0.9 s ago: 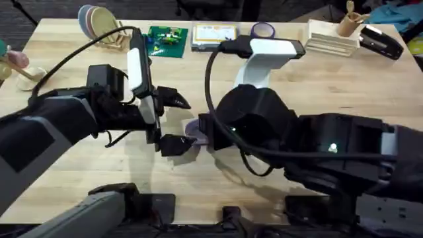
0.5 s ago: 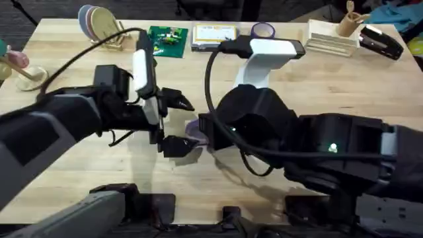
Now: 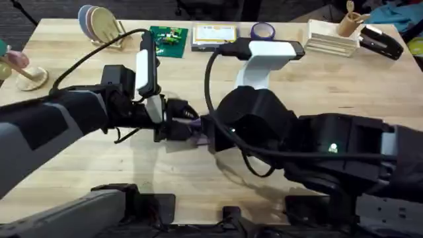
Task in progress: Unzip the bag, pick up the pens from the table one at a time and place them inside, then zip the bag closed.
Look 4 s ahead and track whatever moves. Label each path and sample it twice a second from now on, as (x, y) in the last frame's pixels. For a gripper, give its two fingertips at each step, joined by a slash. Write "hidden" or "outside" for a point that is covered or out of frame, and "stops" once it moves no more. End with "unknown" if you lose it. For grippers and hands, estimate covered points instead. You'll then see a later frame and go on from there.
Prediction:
robot's left gripper: (202, 121)/(202, 125) (202, 123)/(202, 123) (203, 123)/(203, 123) (204, 123)/(204, 123) (205, 124)/(205, 124) (204, 124)/(204, 124) (204, 124)/(204, 124) (201, 109)/(205, 138) (195, 115)/(200, 144)
robot's right gripper: (209, 117)/(209, 117) (218, 114)/(218, 114) (261, 102)/(261, 102) (283, 100)/(283, 100) (280, 117)/(280, 117) (280, 105)/(297, 108) (289, 91)/(323, 95) (289, 104)/(322, 105) (289, 106)/(322, 105)

